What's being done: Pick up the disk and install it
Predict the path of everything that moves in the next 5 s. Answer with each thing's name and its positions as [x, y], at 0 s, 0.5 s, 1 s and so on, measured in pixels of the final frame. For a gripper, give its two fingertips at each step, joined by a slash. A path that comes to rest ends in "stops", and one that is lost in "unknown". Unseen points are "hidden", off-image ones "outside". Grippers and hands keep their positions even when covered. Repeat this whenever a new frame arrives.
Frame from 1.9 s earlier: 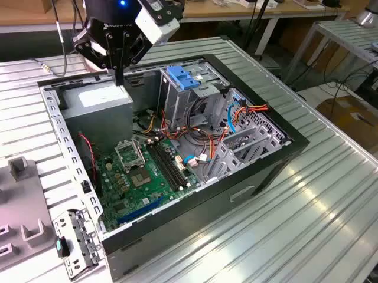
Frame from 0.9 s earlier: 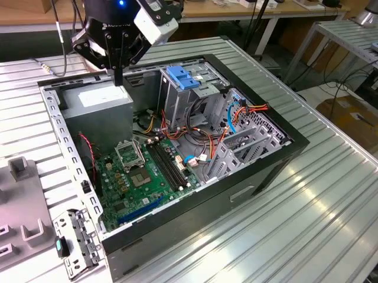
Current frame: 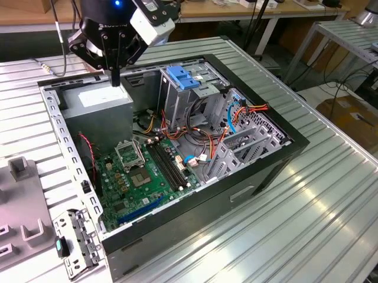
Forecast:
gripper: [116, 85]/[115, 85] [114, 85]/[114, 85] [112, 86]/[112, 86] [110, 86]/[110, 86] [109, 86]/[108, 87] [107, 87]/[107, 87] [105, 87]/[105, 88] [103, 88]/[103, 88] [102, 88]/[101, 88] [99, 89]/[99, 89] [97, 89]/[97, 89]

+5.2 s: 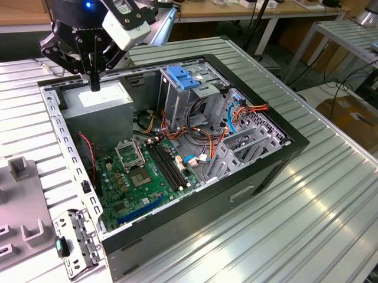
gripper: [96, 90]/[96, 90] [94, 90]/[93, 90] [92, 91]/[91, 91] [89, 91]/[88, 91] [82, 93]/[82, 93] [77, 94]/[77, 94] [71, 95]/[70, 95] [65, 97]/[64, 97] [59, 98]/[58, 98] [51, 100]/[51, 100] [45, 101]/[44, 101]

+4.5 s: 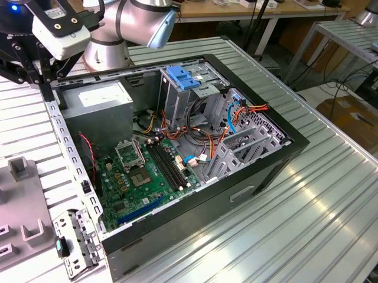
gripper: [51, 100]/[51, 100] [45, 101]/[44, 101] [35, 103]/[35, 103] [26, 106]/[25, 106] [17, 107]/[16, 108] [7, 110]/[6, 110] outside outside outside outside outside

